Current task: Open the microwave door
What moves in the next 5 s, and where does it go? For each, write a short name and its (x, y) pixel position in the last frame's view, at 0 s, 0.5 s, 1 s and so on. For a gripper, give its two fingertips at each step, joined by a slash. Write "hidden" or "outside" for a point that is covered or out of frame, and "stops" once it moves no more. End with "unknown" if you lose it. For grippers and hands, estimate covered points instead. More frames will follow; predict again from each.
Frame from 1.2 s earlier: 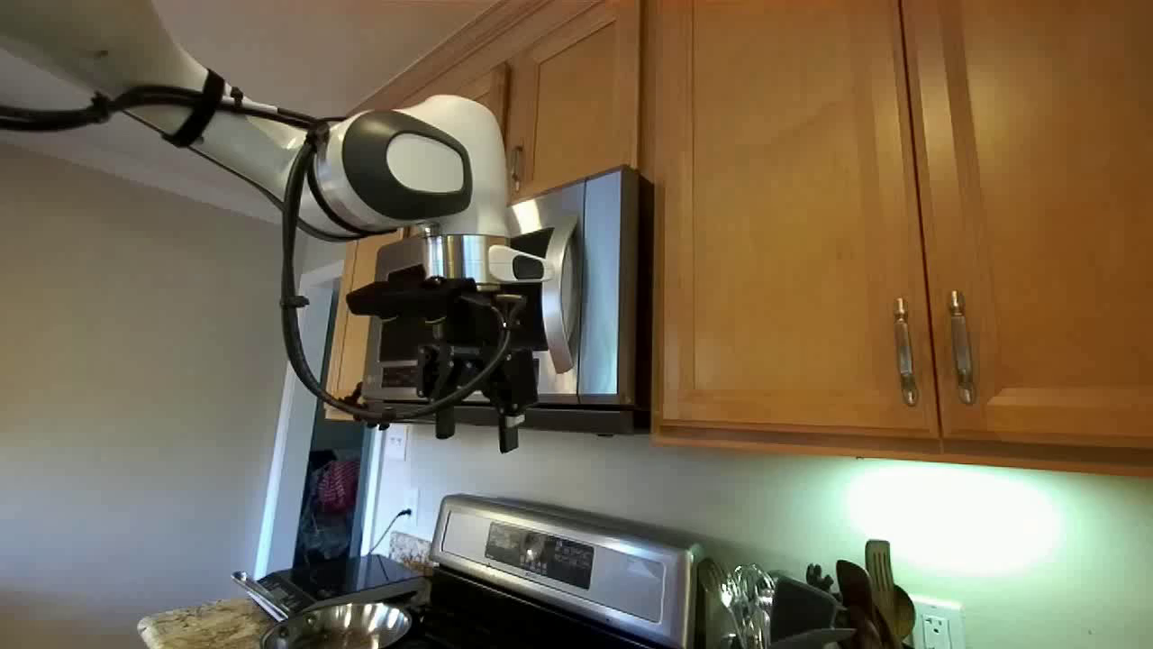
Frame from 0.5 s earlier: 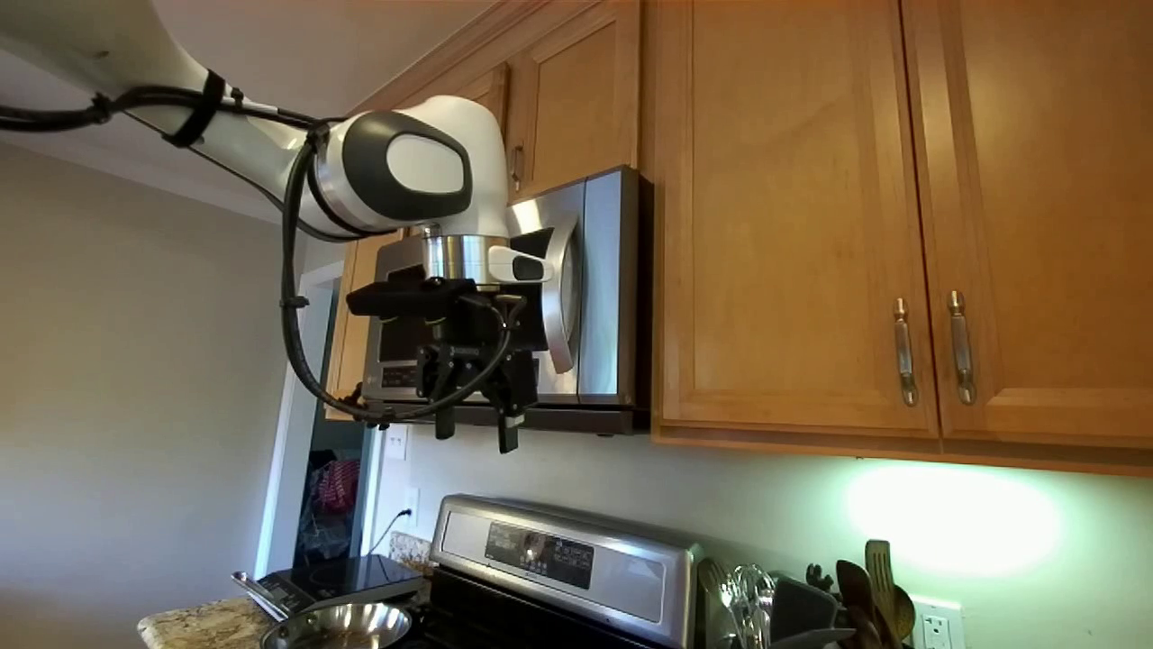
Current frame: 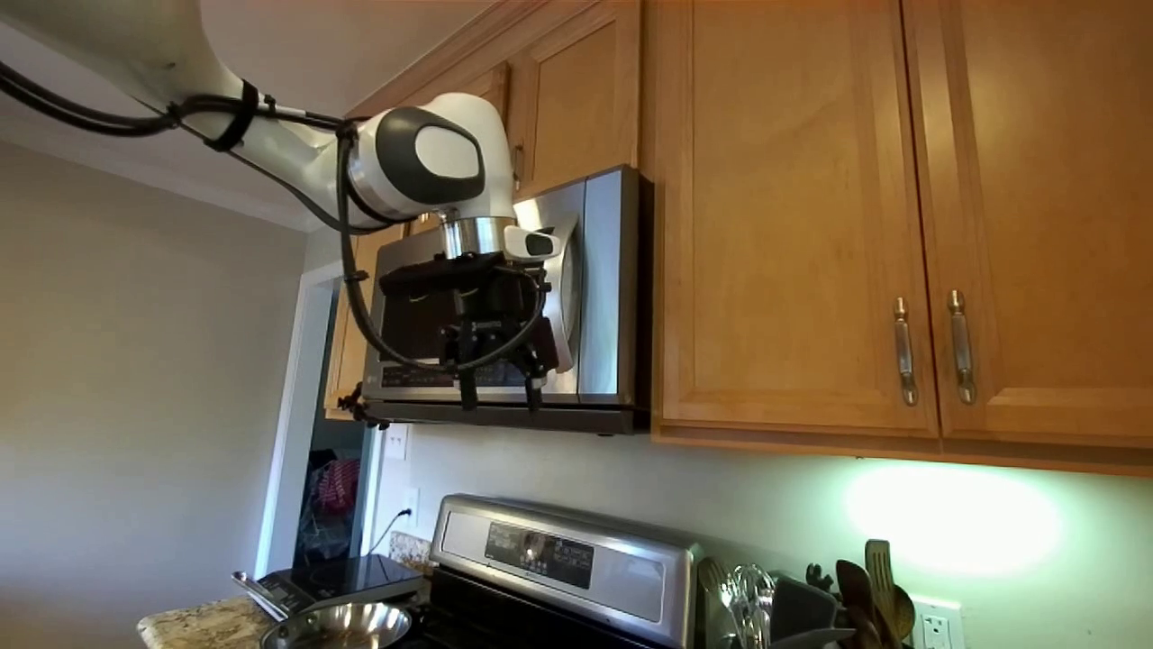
stainless steel microwave door: (472, 308) (472, 308) (472, 308) (472, 308) (472, 308) (472, 308) (471, 307) (460, 303) (446, 299) (431, 294) (423, 291)
gripper: (536, 411)/(476, 411) (546, 364)/(491, 376) (563, 334)/(517, 352) (569, 313)/(527, 332) (578, 313)/(548, 324) (571, 322)/(554, 327) (569, 324)/(550, 328) (549, 325)/(530, 329) (500, 317)/(480, 321) (475, 315)/(454, 318) (421, 346)/(379, 349)

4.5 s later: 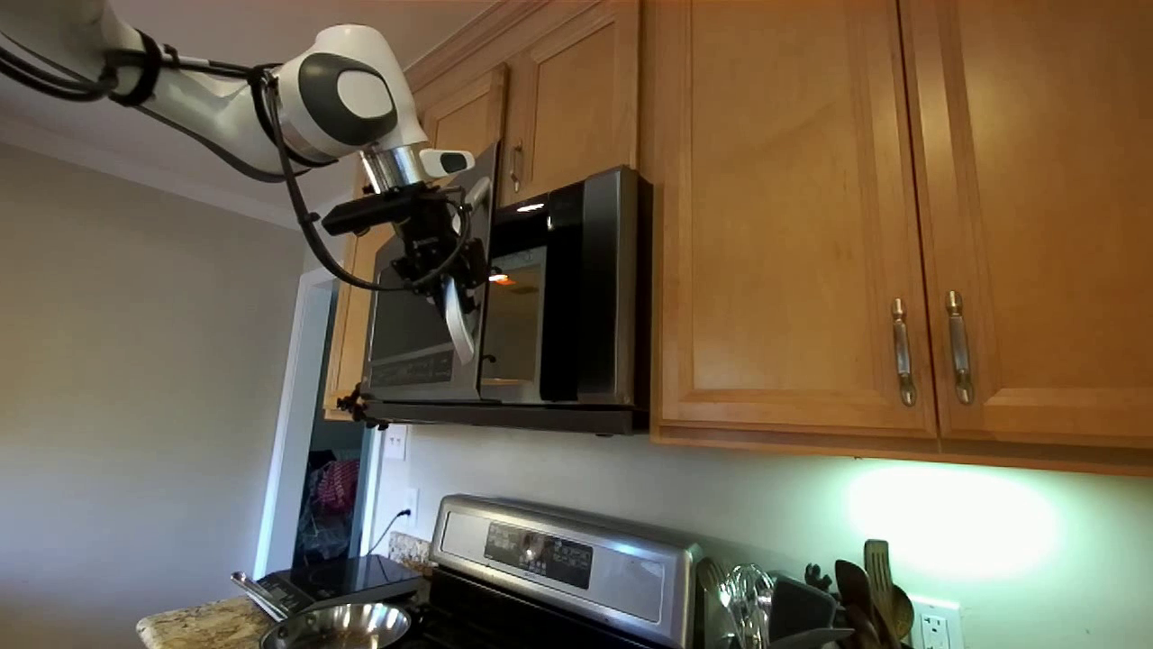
stainless steel microwave door: (431, 294) (422, 290) (418, 289) (415, 287) (410, 286) (403, 284) (395, 282) (383, 280) (367, 277) stops
gripper: (474, 314)/(453, 318) (416, 348)/(372, 351) (369, 346)/(307, 351) (471, 320)/(406, 337) (559, 330)/(498, 346) (575, 326)/(517, 341) (544, 335)/(486, 340) (478, 339)/(416, 334) (447, 337)/(383, 328) (480, 342)/(414, 331) (520, 365)/(452, 358)

